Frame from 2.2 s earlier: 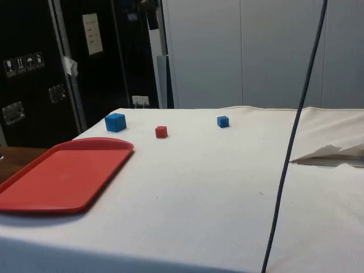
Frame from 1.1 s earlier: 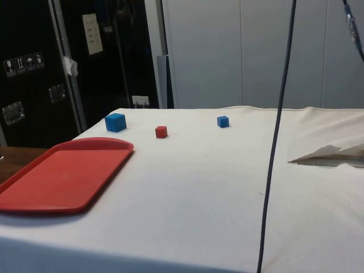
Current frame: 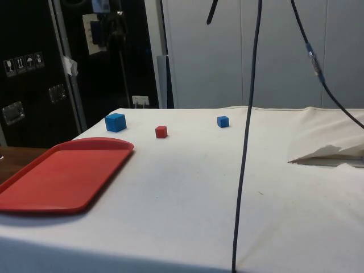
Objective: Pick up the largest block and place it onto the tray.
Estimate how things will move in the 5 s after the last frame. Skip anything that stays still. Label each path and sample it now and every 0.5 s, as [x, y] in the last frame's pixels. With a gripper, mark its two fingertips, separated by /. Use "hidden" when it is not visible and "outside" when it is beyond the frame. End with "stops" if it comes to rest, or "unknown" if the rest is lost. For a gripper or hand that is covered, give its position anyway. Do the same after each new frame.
black robot gripper: [104, 59]/[121, 54] [105, 68]/[121, 62] [105, 77]/[122, 69] [106, 87]/[123, 77] [108, 99]/[124, 89] [110, 110]/[125, 100] [109, 116]/[125, 106] [111, 122]/[126, 112] [110, 126]/[125, 116] [107, 128]/[122, 118] [107, 128]/[120, 118]

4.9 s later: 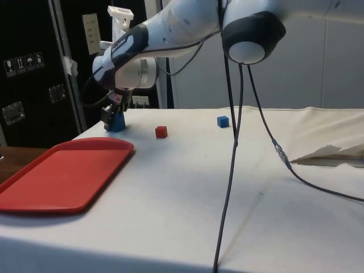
large blue block: [115, 122] [111, 115] [105, 104] [97, 103] [89, 104] [81, 111] [75, 123] [72, 136] [73, 147] [73, 157] [73, 159]
black robot gripper: [107, 129]/[121, 119] [104, 122]/[117, 112] [97, 110]/[111, 100] [89, 109]/[105, 100] [80, 110]/[97, 100] [71, 116]/[89, 107] [64, 129]/[83, 119] [62, 143]/[80, 132] [63, 157]/[81, 143] [62, 165]/[81, 150] [58, 166]/[81, 148]

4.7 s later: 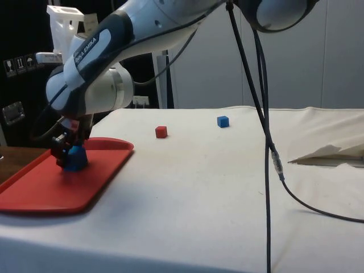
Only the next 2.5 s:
black robot gripper: [61, 165]/[81, 150] [56, 166]/[80, 147] [54, 145]/[80, 128] [51, 124]/[79, 110] [52, 108]/[80, 95] [53, 100]/[81, 87]

